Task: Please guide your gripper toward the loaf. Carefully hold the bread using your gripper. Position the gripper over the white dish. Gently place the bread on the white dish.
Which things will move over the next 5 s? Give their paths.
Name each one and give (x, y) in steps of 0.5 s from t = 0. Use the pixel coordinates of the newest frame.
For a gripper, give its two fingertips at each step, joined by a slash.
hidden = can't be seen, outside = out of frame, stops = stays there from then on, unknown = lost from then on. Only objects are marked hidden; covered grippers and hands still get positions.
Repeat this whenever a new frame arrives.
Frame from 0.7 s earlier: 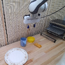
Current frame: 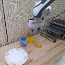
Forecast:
golden bread loaf: (38, 45) (38, 45) (38, 45) (38, 45) (38, 45) (38, 45) (38, 42) (37, 36) (31, 33) (24, 36) (19, 44)
gripper: (39, 30)/(33, 31) (40, 35)/(35, 36) (41, 39)/(36, 41) (41, 43)/(36, 44) (41, 45)/(37, 46) (41, 45)/(38, 46) (41, 42)/(38, 43) (39, 35)/(36, 36) (33, 32)/(30, 33) (26, 34)/(22, 36) (20, 43)/(16, 45)

